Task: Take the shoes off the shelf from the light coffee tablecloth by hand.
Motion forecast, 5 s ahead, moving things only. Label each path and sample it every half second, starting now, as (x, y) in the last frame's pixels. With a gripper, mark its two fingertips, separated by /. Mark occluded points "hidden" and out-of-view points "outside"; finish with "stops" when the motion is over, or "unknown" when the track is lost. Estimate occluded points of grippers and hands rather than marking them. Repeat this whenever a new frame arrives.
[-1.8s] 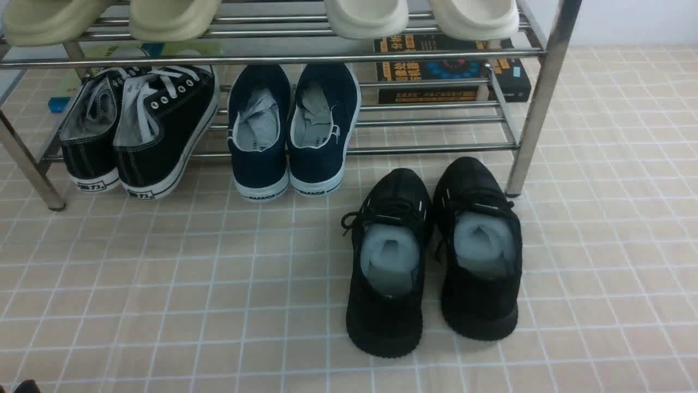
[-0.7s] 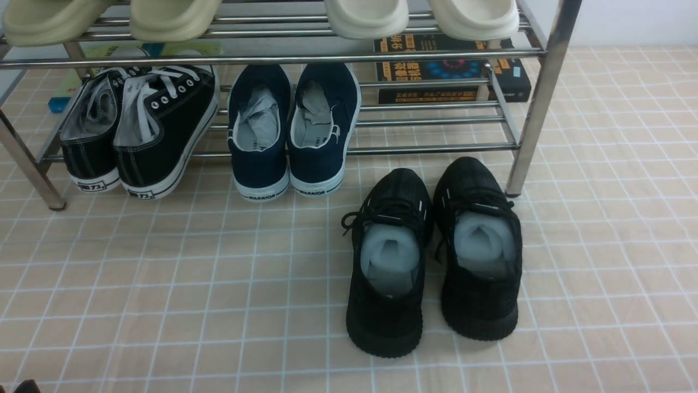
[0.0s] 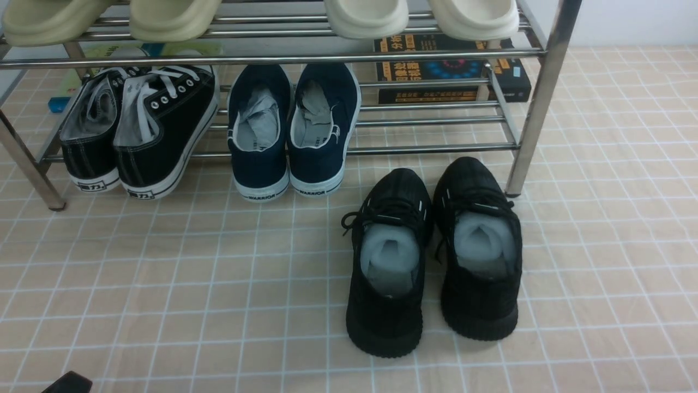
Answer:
black canvas sneaker with white laces: (103, 124) (103, 124) (103, 124) (103, 124) (103, 124) (103, 124) (103, 124) (109, 120) (78, 129) (38, 142) (29, 197)
black canvas sneaker with white laces: (166, 128) (166, 128) (166, 128) (166, 128) (166, 128) (166, 128) (166, 128) (170, 127) (168, 132) (163, 139) (165, 142)
robot's left gripper: outside/(77, 384) (45, 343)/(42, 326) (109, 321)/(109, 321) (65, 245)/(67, 245) (35, 154)/(39, 151) (47, 139)/(74, 117) (48, 153)/(75, 132) (81, 142)/(97, 130) (83, 143)/(84, 142) outside outside

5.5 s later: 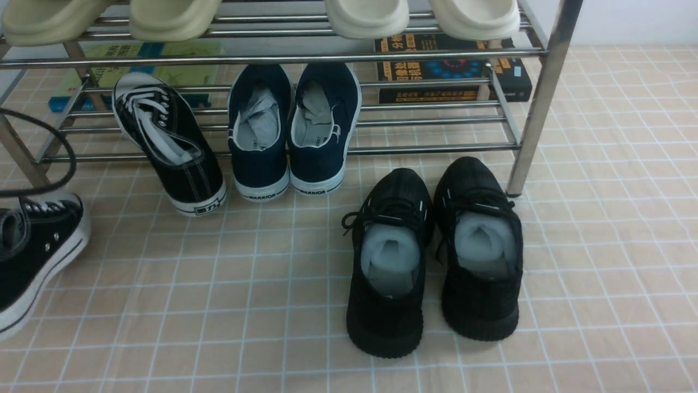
black canvas sneaker with white laces: (26, 263) (48, 282) (48, 290) stops
black canvas sneaker with white laces: (169, 144) (169, 144) (169, 144) (169, 144) (169, 144) (169, 144) (172, 145) (160, 175) (145, 212) (131, 249) (129, 276)
robot's left gripper: outside outside outside/(4, 287) outside (144, 164)/(155, 157) (144, 168)/(172, 147) (161, 169)/(163, 168) (130, 170)/(132, 169) (105, 265)/(108, 264) (95, 282)/(98, 281) (89, 292)/(100, 290)

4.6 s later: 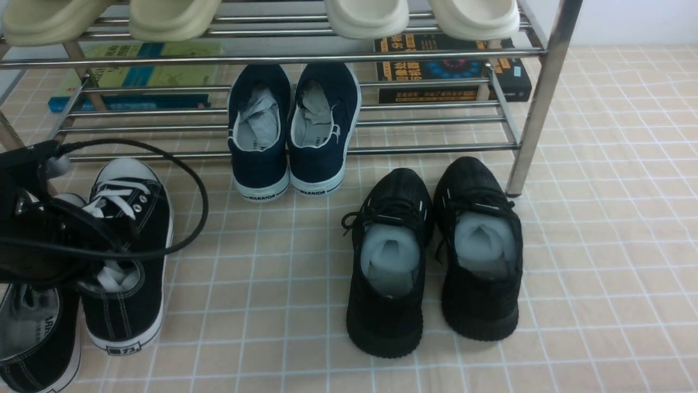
black canvas sneaker with white laces: (128, 257) (129, 281) (130, 290) stops
robot's left gripper: (92, 276)/(96, 275) (84, 292)/(103, 288) (24, 266)/(56, 260) outside outside outside (15, 378)/(19, 377) outside stops

